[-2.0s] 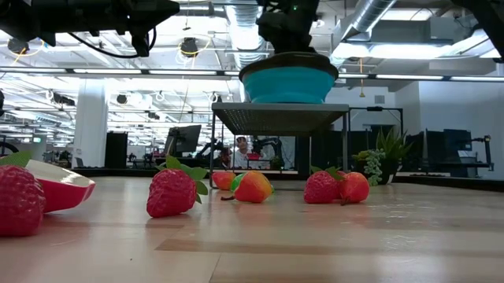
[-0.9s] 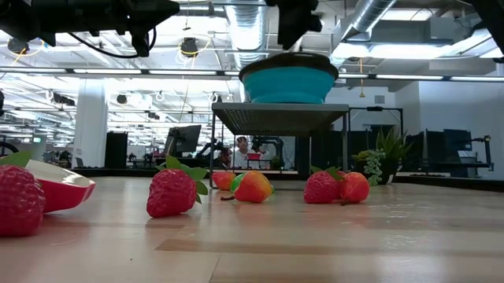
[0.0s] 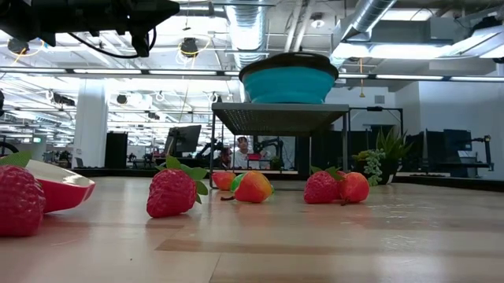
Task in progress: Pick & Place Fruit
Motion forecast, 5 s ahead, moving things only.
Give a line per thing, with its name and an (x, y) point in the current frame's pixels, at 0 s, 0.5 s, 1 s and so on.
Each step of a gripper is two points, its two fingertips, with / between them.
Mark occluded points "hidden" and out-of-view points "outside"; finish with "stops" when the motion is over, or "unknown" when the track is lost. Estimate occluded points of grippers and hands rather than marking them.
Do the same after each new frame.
robot's right gripper: (311, 1)/(311, 1) (336, 2)/(336, 2) outside outside (374, 46)/(374, 46) (360, 96)/(360, 96) (394, 122)/(394, 122) (392, 146)/(392, 146) (363, 146)/(386, 156) (339, 149)/(379, 167) (322, 138)/(356, 157)

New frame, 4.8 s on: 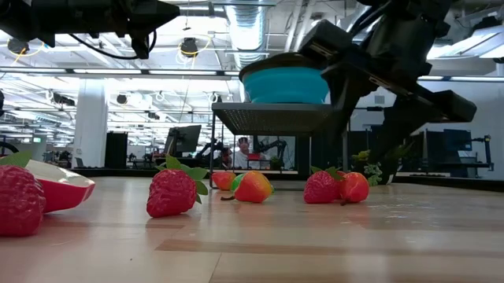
robot's right gripper: (331, 144)/(368, 162) (310, 128)/(339, 148) (294, 111)/(321, 134) (285, 96)/(310, 123) (280, 99)/(307, 125) (310, 86)/(338, 102) (329, 132)/(361, 147) (337, 175)/(374, 181) (299, 154)/(332, 163) (254, 133)/(285, 151) (251, 131)/(280, 149)

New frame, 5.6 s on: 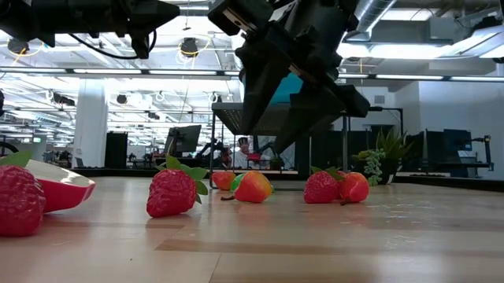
small red-orange pear: (354, 188) (354, 188) (354, 188) (354, 188) (354, 188) (354, 188) (354, 188) (354, 188) (356, 188) (364, 188) (367, 188)
robot's right gripper: (248, 131)/(276, 149) (248, 131)/(278, 149) (260, 134)/(283, 147) (340, 153)/(367, 162) (360, 163)/(385, 168) (356, 167)/(392, 170) (335, 174)/(373, 177) (329, 176)/(365, 179) (337, 190)/(374, 193) (350, 198)/(376, 201) (350, 199)/(376, 201)

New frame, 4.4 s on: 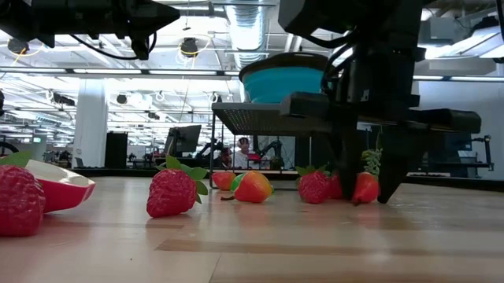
small red-orange pear: (364, 188) (365, 188) (376, 186) (338, 70) (320, 49) (306, 52) hidden hidden hidden hidden hidden
robot's right gripper: (347, 198)/(378, 201) (350, 199)/(375, 201) (366, 197)/(382, 199) (330, 78)/(343, 85) (299, 17)/(306, 25) (297, 48)/(304, 52) (294, 69)/(302, 73) (289, 63)/(307, 71) (292, 36)/(299, 42) (301, 1)/(304, 7) outside

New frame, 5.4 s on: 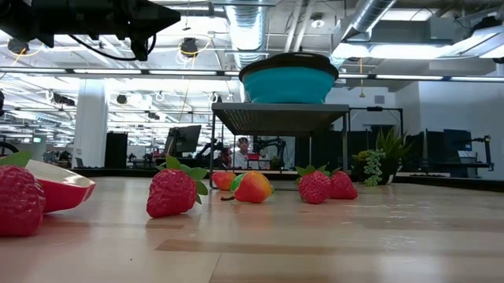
robot's left gripper: (181, 17)/(181, 16) (181, 17)/(181, 16) (181, 17)/(181, 16) (181, 17)/(181, 17) (181, 17)/(181, 17) (181, 17)/(181, 17) (183, 22)/(183, 22) (187, 30)/(187, 30) stops
robot's right gripper: outside (416, 28)/(420, 36) (348, 113)/(354, 117) (336, 129)/(337, 129) (334, 132)/(340, 134) (314, 130)/(345, 141) (324, 169)/(355, 170) (316, 166)/(345, 167) (322, 185)/(351, 185) (326, 193)/(353, 191) (318, 190)/(344, 190)

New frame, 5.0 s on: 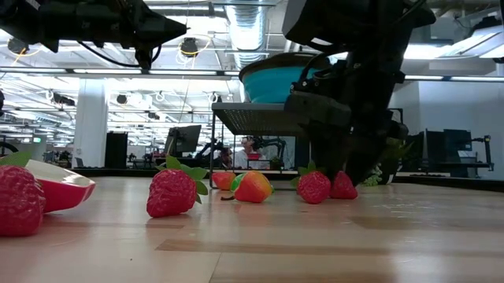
dark red strawberry: (340, 186) (335, 186) (334, 186) (315, 141) (296, 96) (258, 19) (273, 30) hidden hidden hidden hidden
robot's right gripper: (318, 190)/(344, 190) (322, 191)/(337, 191) (323, 191)/(336, 191) (320, 181)/(332, 183) (287, 100)/(299, 107) (251, 13)/(261, 24) (273, 40)/(281, 46) (284, 61)/(291, 64) (291, 77)/(297, 79) stops

